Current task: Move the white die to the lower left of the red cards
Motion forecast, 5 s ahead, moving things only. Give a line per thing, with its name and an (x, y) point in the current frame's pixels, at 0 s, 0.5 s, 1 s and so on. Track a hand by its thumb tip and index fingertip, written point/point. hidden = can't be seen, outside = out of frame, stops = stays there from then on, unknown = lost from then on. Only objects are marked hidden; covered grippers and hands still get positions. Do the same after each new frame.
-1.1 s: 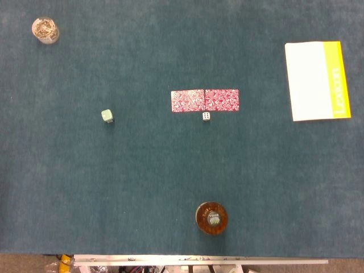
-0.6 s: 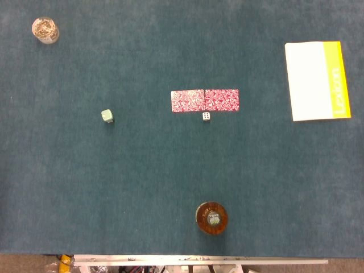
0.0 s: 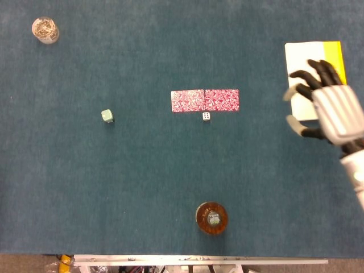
white die: (206, 116) (206, 116) (206, 116) (206, 116) (207, 116) (206, 116) (213, 112) (213, 112) (202, 115) (166, 134) (163, 141)
robot hand: (288, 117)/(286, 99) (241, 113)/(236, 95) (214, 120)/(209, 103) (207, 123)/(202, 109) (207, 122)/(204, 111) (206, 121)/(203, 111) (212, 117)/(210, 107) (220, 114)/(214, 92) (224, 113)/(213, 72) (265, 104)/(256, 55) (333, 118)/(332, 74)

